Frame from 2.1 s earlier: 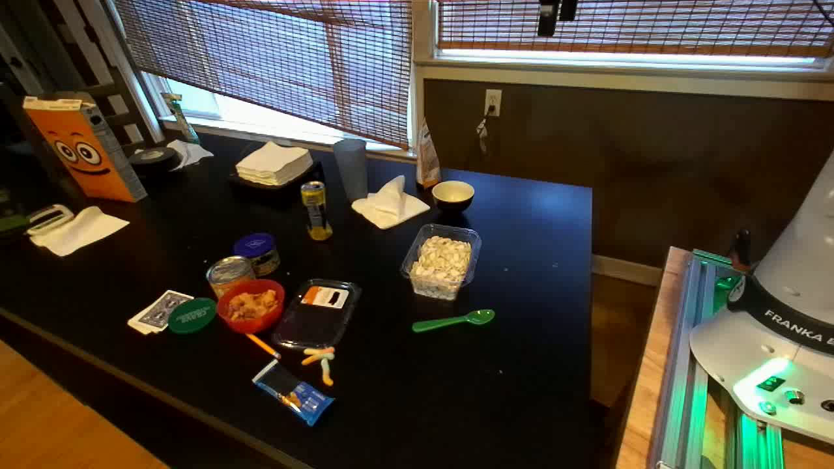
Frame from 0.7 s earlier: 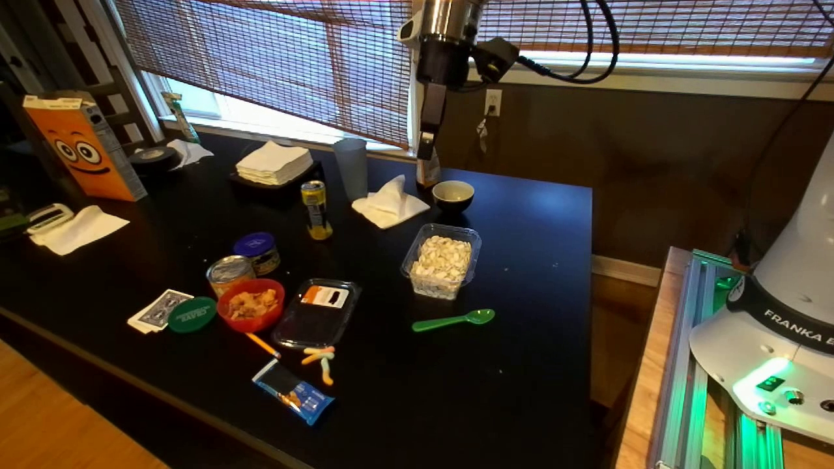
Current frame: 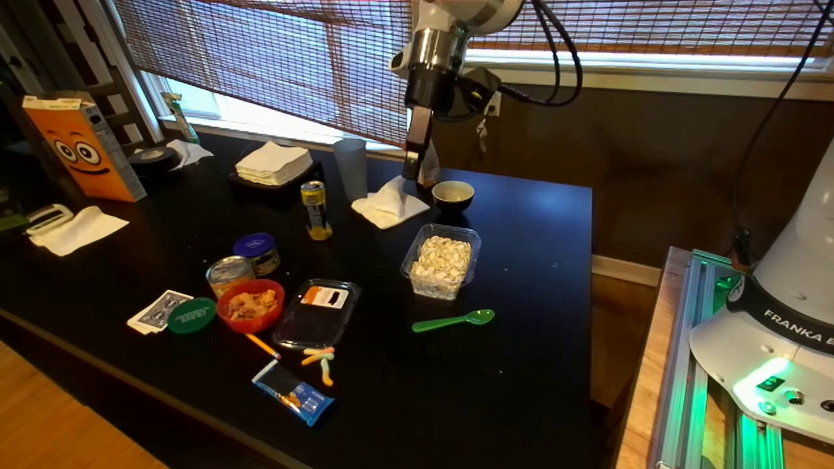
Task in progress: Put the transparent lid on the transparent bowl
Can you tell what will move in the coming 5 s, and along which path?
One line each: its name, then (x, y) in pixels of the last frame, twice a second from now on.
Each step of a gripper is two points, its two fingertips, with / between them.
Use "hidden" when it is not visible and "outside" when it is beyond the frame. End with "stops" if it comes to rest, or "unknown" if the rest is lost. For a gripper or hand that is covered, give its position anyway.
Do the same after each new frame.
gripper: (415, 179)/(412, 178) (397, 228)/(389, 227) (386, 253)/(370, 253) (381, 263)/(363, 265) (379, 264)/(361, 267) (380, 278)/(359, 284) (376, 288)/(355, 295) (368, 295)/(346, 301) (365, 299)/(344, 305) stops

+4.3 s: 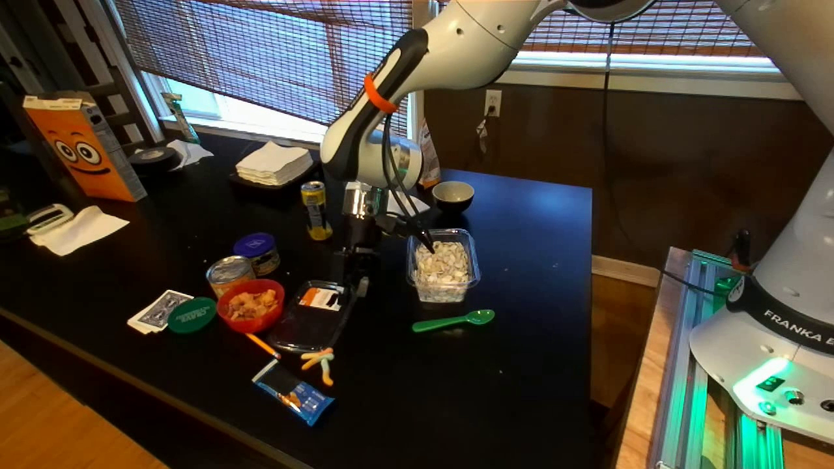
transparent lid with label: (311, 317) (310, 320) (309, 323) (311, 327) (302, 321) (297, 308) (300, 292) (310, 266) (344, 272) (358, 267) (377, 251)
red bowl of food: (250, 306) (250, 306) (249, 306) (248, 307) (236, 311) (231, 313) stops
gummy worms: (321, 363) (322, 367) (323, 371) (344, 371) stops
gripper: (363, 301)/(346, 305) (360, 302)/(349, 304) (357, 301)/(352, 302) (353, 299)/(353, 299) (344, 293)/(344, 293) (338, 278)/(338, 277) (334, 259)/(334, 259) (348, 234)/(348, 234) (389, 239)/(389, 239) (393, 238)/(393, 238) (417, 210)/(416, 210)

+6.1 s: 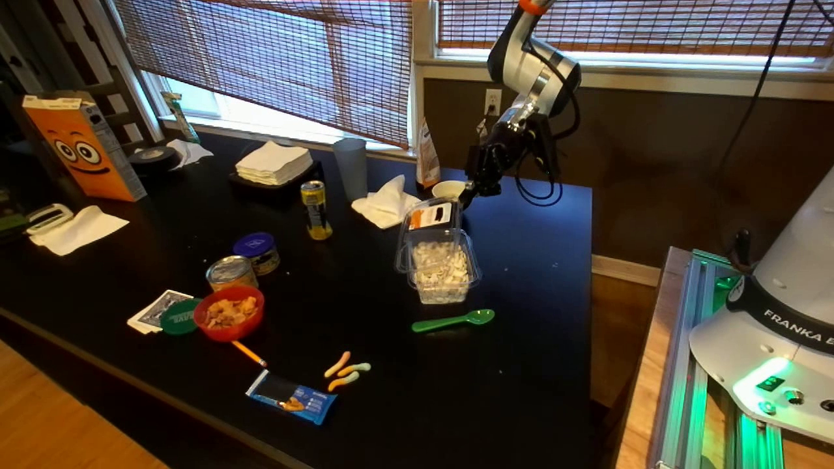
transparent lid with label: (430, 236) (434, 240) (437, 245) (440, 249) stops
gripper: (467, 204)/(467, 203) (473, 211)/(473, 210) (479, 212)/(479, 212) (476, 217)/(476, 217) (474, 221)/(473, 219) (479, 229)/(468, 211) (476, 232)/(455, 209) (472, 226)/(445, 216) (480, 209)/(447, 205) (462, 215)/(426, 210) (463, 223)/(427, 220)

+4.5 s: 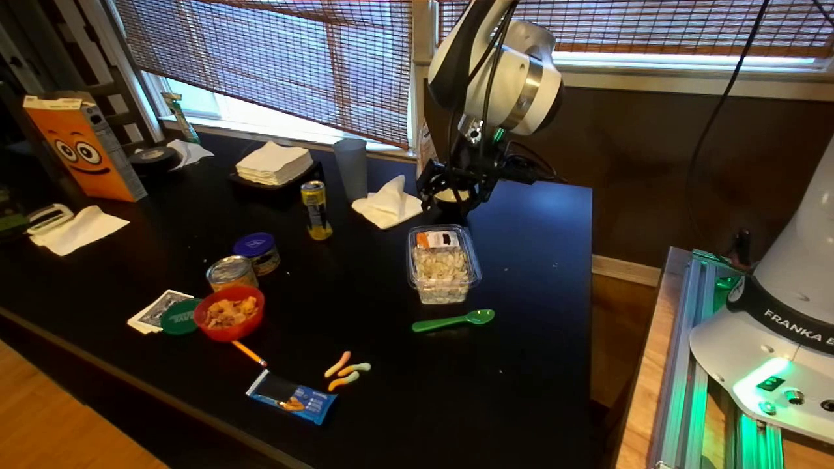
gripper: (462, 215)/(426, 209) (463, 225)/(427, 222) (463, 233)/(425, 231) (460, 228)/(422, 227) (449, 225)/(411, 227) (450, 225)/(411, 227) (455, 229)/(416, 231) (458, 232)/(419, 233) stops

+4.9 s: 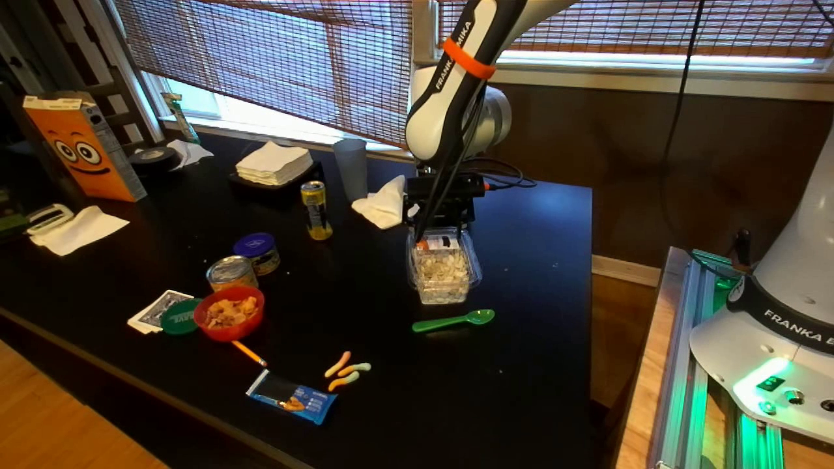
gripper: (457, 237)/(419, 239) (459, 239)/(421, 241) (461, 248)/(424, 250) (459, 247)/(422, 249) (455, 243)/(417, 246) (456, 244)/(417, 248) (458, 255)/(417, 261) (458, 260)/(417, 267) (458, 267)/(418, 274) (455, 275)/(415, 281) (454, 273)/(414, 279)

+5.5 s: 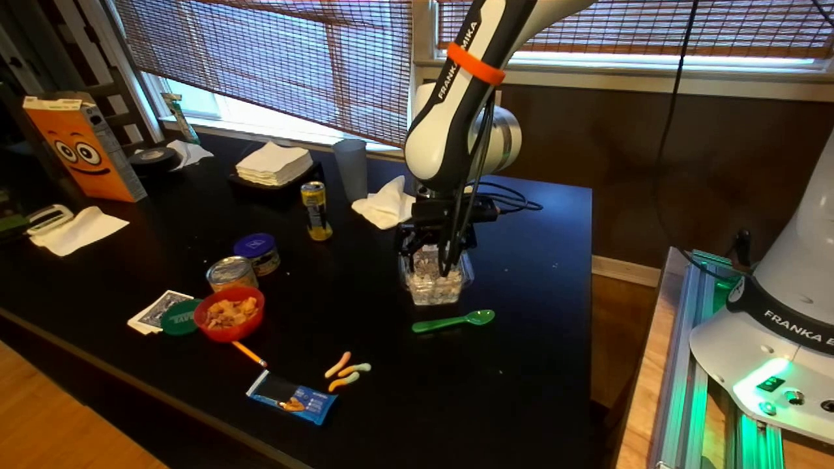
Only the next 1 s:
gripper: (454, 265)/(413, 270) (457, 251)/(416, 255) (460, 244)/(419, 248)

